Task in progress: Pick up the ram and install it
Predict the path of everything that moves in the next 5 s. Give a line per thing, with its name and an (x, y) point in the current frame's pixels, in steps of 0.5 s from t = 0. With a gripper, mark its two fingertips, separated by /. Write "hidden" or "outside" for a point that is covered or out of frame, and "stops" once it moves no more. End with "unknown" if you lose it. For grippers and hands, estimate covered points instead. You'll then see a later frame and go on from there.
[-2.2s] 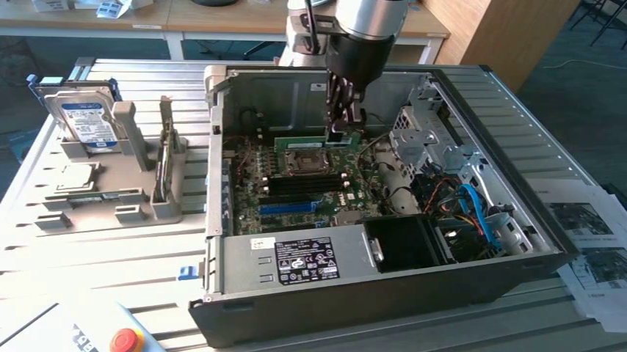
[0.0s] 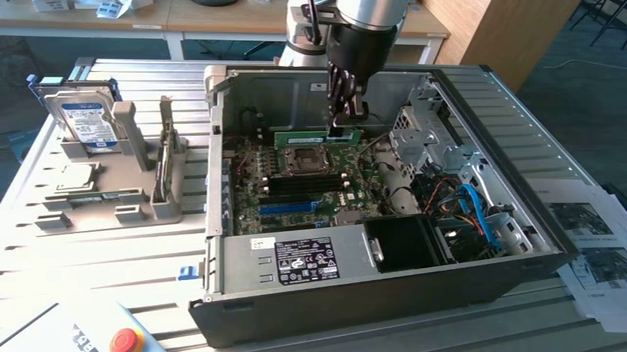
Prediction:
green RAM stick: (317, 138) (317, 141) (316, 144) (316, 148) (316, 152) (313, 157) (312, 161) (312, 163) stops
gripper: (339, 153)/(339, 154) (338, 157)/(338, 158) (338, 162)/(338, 163) (337, 166)/(337, 167) (336, 171)/(336, 172) (336, 175)/(336, 176) (335, 179)/(335, 180) (335, 182)/(335, 182) stops

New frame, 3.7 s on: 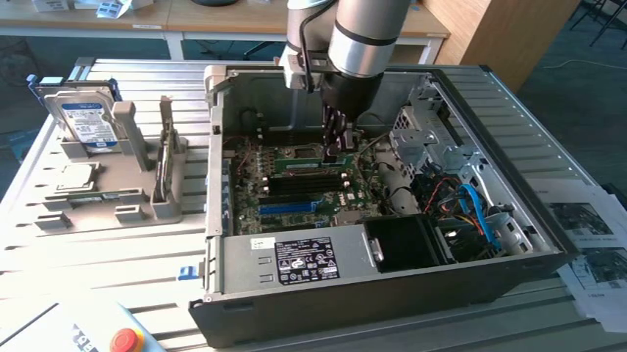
green RAM stick: (312, 164) (312, 165) (312, 167) (312, 169) (312, 172) (311, 174) (310, 176) stops
gripper: (335, 182)/(335, 182) (335, 183)/(335, 184) (334, 185)/(334, 186) (334, 187)/(334, 188) (333, 191)/(333, 191) (333, 193)/(333, 194) (333, 194)/(333, 195) (332, 198)/(332, 199) stops

